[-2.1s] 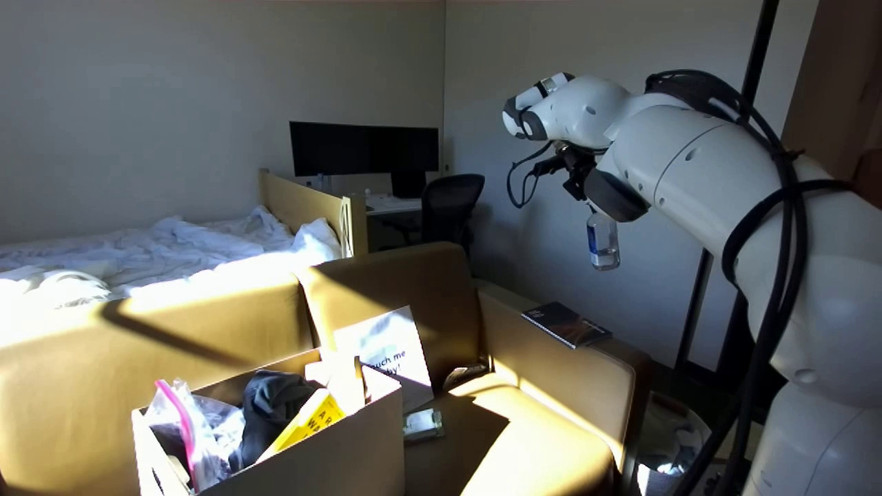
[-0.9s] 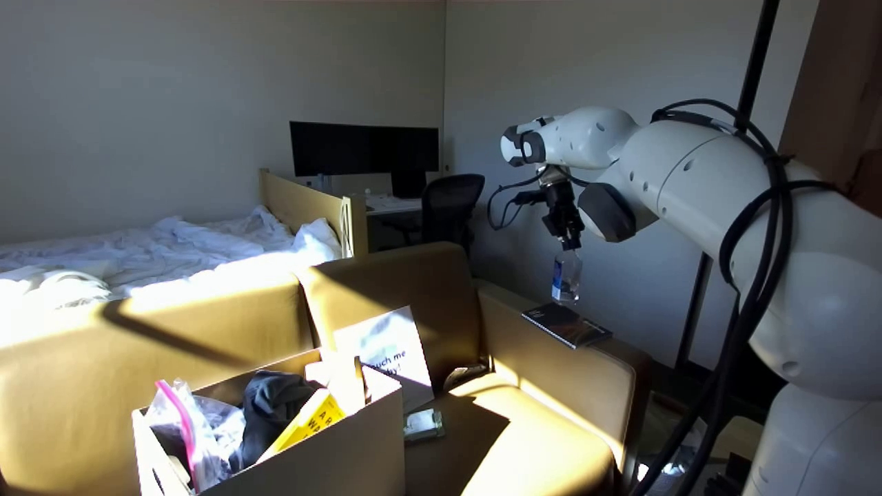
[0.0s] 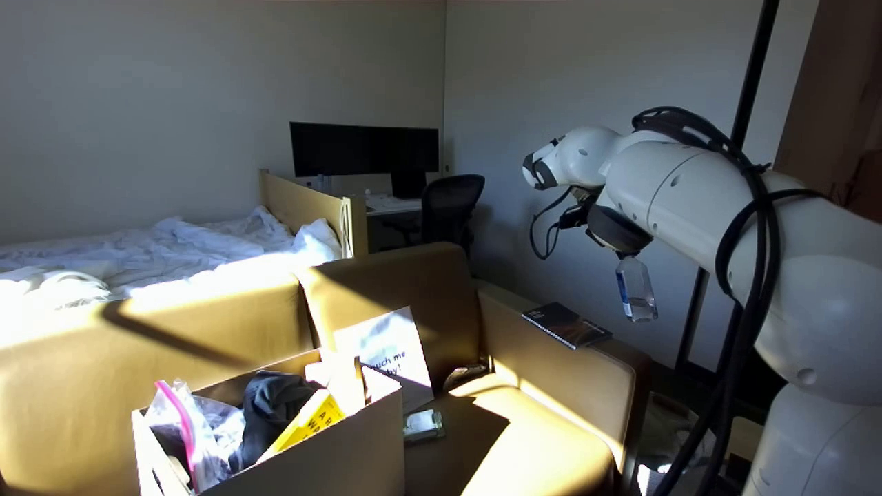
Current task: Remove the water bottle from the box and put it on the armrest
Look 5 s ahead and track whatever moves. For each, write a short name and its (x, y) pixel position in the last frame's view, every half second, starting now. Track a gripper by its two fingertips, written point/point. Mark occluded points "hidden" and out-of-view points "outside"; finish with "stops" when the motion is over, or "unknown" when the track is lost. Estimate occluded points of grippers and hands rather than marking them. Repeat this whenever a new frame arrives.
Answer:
clear water bottle with blue cap: (635, 288) (647, 289) (655, 285) (657, 279) (665, 289) (690, 301) (691, 303) (680, 301) (656, 297) (647, 310) (661, 316)
gripper: (625, 257)/(637, 254) (634, 259)/(647, 255) (642, 255)/(657, 252) (646, 245)/(662, 242) (654, 253)/(672, 252) (686, 268)/(705, 269) (691, 272)/(710, 274) (689, 274)/(707, 275) (655, 268)/(671, 272) (646, 285)/(662, 290) (667, 290)/(683, 295)

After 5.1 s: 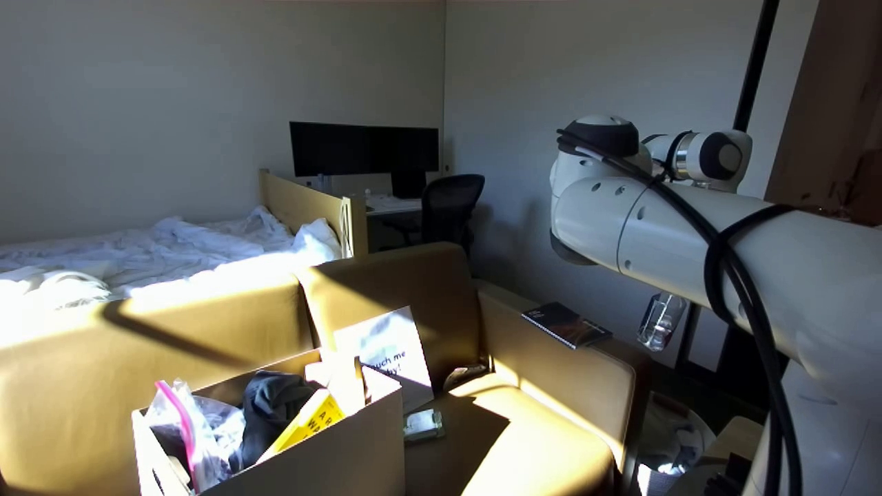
clear water bottle with blue cap: (664, 317) (657, 322) (654, 321) (647, 320) (641, 319) (638, 318) stops
gripper: (667, 290)/(683, 295) (662, 294)/(678, 299) (659, 293)/(674, 298) (652, 290)/(667, 294) (646, 294)/(661, 299) (645, 294)/(660, 298) (637, 296)/(651, 299) stops

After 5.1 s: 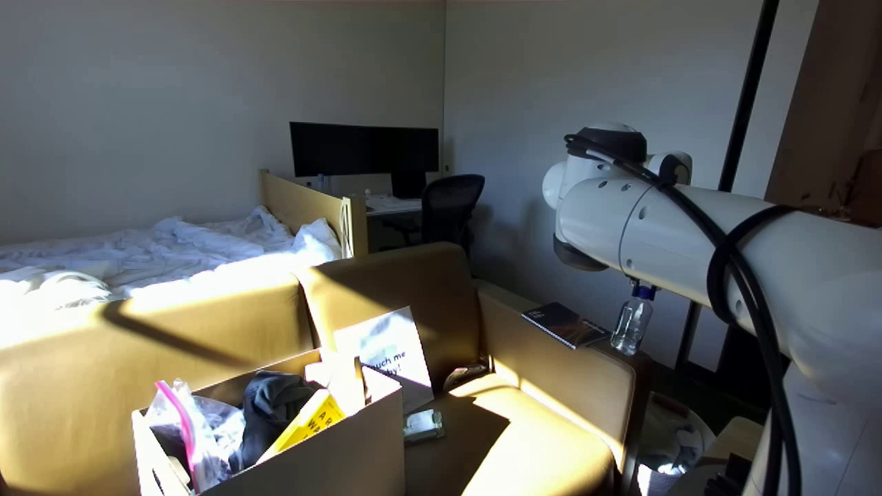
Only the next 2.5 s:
gripper: (637, 297)/(651, 300) (632, 297)/(647, 300) (633, 297)/(648, 300) (628, 295)/(661, 301) (620, 283)/(658, 291) (625, 236)/(665, 243)

